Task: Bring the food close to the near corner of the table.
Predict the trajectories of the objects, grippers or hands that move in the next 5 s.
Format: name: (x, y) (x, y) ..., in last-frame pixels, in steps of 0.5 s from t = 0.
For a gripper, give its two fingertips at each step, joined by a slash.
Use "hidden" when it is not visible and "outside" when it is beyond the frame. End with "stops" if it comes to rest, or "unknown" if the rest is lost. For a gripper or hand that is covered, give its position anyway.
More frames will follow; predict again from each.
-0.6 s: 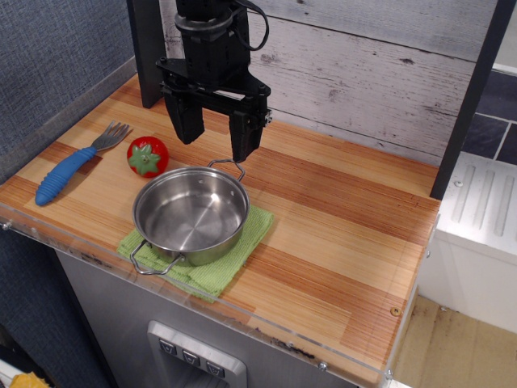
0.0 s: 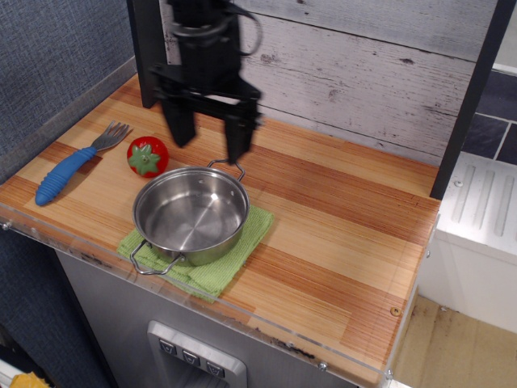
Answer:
red toy strawberry: (148, 157) (148, 157) (148, 157) (148, 156) (156, 144) (206, 153) (278, 209) (327, 291) stops
black robot gripper: (183, 145)/(235, 162) (159, 137)/(208, 153) (135, 130)/(180, 144) (128, 147)/(171, 157) (135, 138)/(176, 149) (185, 146)/(229, 160) (254, 201)/(305, 221) (299, 283)/(356, 310) (284, 226)/(350, 251) (256, 117)/(323, 136) (205, 121)/(261, 136)

